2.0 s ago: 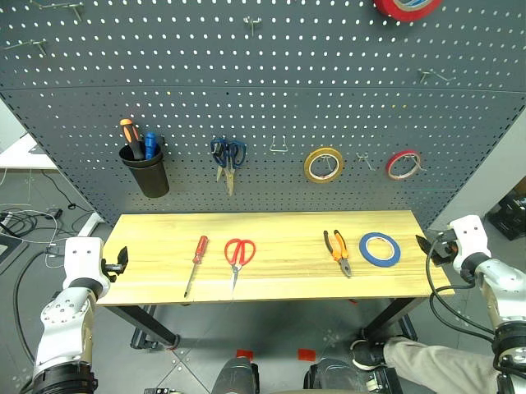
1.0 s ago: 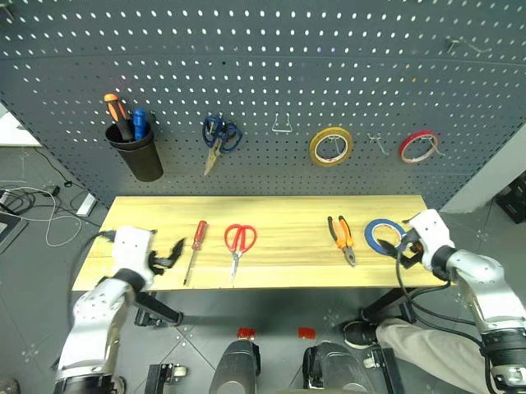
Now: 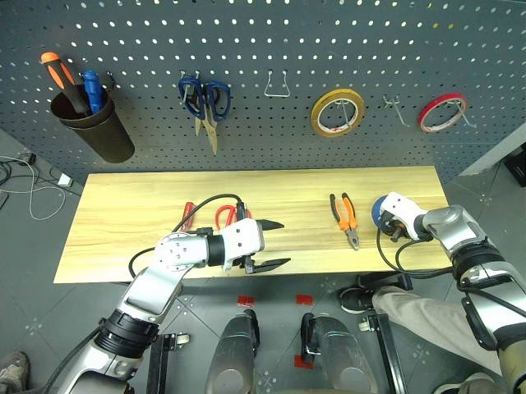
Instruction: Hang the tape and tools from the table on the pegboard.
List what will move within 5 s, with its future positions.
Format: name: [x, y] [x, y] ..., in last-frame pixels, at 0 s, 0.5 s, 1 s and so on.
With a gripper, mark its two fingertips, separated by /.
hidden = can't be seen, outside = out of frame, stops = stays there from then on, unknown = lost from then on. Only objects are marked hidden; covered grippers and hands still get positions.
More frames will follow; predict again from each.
blue tape roll: [392, 215] [417, 172] [411, 112] [381, 117] [383, 113] [385, 113] [376, 112] [385, 113] [385, 114] [390, 115] [390, 115]
orange-handled pliers: [345, 219] [344, 218] [344, 219] [340, 218] [343, 217] [342, 216] [296, 172] [278, 10] [265, 7] [278, 28] [277, 47]
left gripper: [291, 259]/[285, 226] [304, 217]/[290, 186] [304, 213]/[288, 183] [260, 251]/[251, 221] [248, 264]/[242, 234] [254, 259]/[247, 229] [239, 238]/[220, 213] [213, 176]/[183, 161] [218, 155]/[187, 140] [216, 154]/[185, 140] [220, 167]/[188, 156]
right gripper: [381, 226]/[387, 220] [400, 199]/[407, 195] [391, 144]/[399, 140] [344, 215]/[367, 205] [332, 218]/[358, 214] [335, 217]/[350, 213] [291, 182]/[307, 177] [272, 21]/[289, 16] [257, 19]/[275, 16] [269, 44]/[286, 42] [268, 78]/[287, 74]

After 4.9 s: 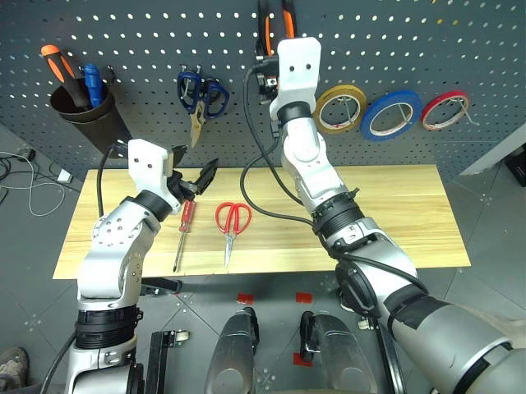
blue tape roll: [390, 115] [390, 115] [386, 115] [390, 116] [384, 114] [390, 116] [384, 116] [376, 115] [378, 116] stops
orange-handled pliers: [277, 43] [279, 63] [278, 71] [281, 72] [273, 72] [281, 72] [275, 73] [266, 74] [269, 74] [266, 74] [271, 77]
red scissors: [232, 227] [232, 227] [231, 227] [233, 227] [227, 229] [205, 154] [193, 120] [189, 116] [191, 112] [189, 113] [195, 115]
red screwdriver: [184, 231] [184, 231] [183, 231] [186, 230] [181, 232] [184, 231] [181, 234] [177, 236] [178, 235] [166, 221] [118, 150]
left gripper: [219, 158]/[187, 145] [227, 204]/[193, 197] [238, 246]/[205, 241] [233, 240]/[221, 238] [224, 241]/[217, 239] [198, 170]/[192, 168] [188, 141]/[182, 140] [222, 212]/[186, 209] [184, 216]/[146, 214] [182, 212]/[149, 210] [130, 138]/[103, 136]
right gripper: [269, 60]/[286, 57] [263, 153]/[290, 141] [256, 241]/[279, 215] [268, 248]/[288, 221] [282, 257]/[299, 222] [288, 217]/[315, 182] [298, 176]/[330, 145] [286, 200]/[314, 171] [264, 235]/[286, 203] [254, 245]/[271, 206] [252, 212]/[275, 177]

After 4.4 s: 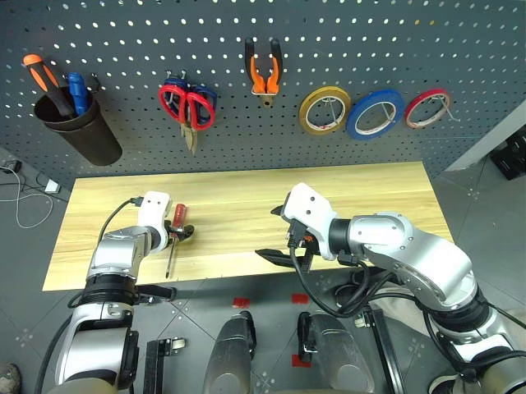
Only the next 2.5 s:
blue tape roll: [375, 115] [377, 118] [378, 122] [380, 125] [376, 124] [373, 124]
orange-handled pliers: [265, 73] [270, 76] [275, 79] [279, 82] [275, 82] [273, 83]
red scissors: [188, 112] [194, 114] [199, 116] [204, 117] [201, 116] [198, 117]
red screwdriver: [175, 236] [128, 165] [81, 94] [47, 39] [53, 44] [64, 73]
left gripper: [192, 227]/[159, 225] [141, 153]/[112, 150] [89, 78]/[66, 76] [51, 19]/[32, 19] [56, 24]/[38, 24] [62, 43]/[33, 44]
right gripper: [255, 251]/[270, 212] [252, 219]/[274, 182] [250, 187]/[277, 153] [245, 162]/[278, 130] [239, 168]/[270, 136] [232, 171]/[264, 138]

